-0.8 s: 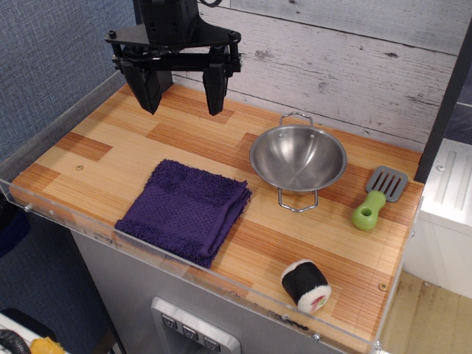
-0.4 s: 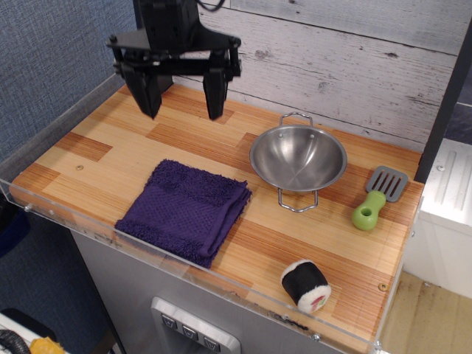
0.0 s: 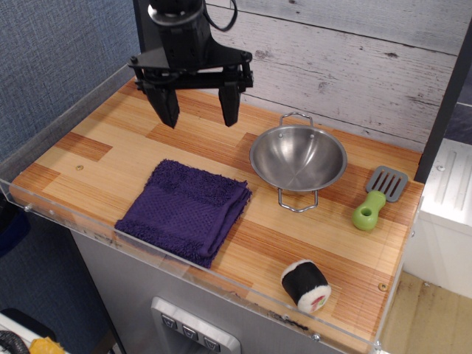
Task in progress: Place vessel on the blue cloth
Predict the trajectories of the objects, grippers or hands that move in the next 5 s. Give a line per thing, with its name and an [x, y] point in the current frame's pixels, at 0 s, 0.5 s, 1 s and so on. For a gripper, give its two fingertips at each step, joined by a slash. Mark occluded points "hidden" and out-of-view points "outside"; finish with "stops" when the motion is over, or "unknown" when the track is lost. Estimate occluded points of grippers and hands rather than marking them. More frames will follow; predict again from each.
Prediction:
steel two-handled bowl: [298, 159] [298, 159] [298, 159] [298, 159] [298, 159] [303, 159] [308, 157] [294, 142] [256, 131] [208, 147] [183, 168]
black robot gripper: [172, 128]/[230, 126] [192, 141]/[246, 139] [211, 154]/[263, 151] [228, 161]/[273, 159] [243, 164]/[280, 163] [253, 167]/[269, 166] [260, 160]/[269, 159] [245, 140]/[255, 139] [204, 128]/[215, 128] [154, 144]/[166, 145] [131, 164]/[143, 166]

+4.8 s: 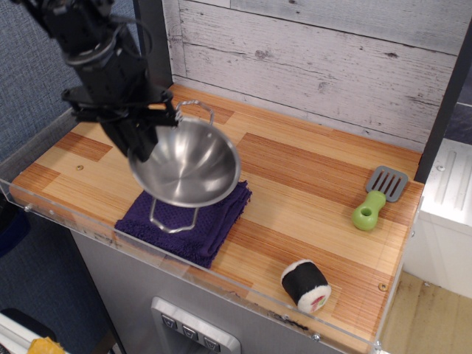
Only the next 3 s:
steel two-handled bowl: [184, 163] [182, 176] [179, 188] [176, 193] stops
black robot gripper: [131, 159]/[144, 161] [129, 173]/[142, 175] [128, 187]/[141, 188] [120, 197]/[149, 199] [113, 199]/[162, 203] [116, 156]/[165, 162] [125, 108]/[175, 116]

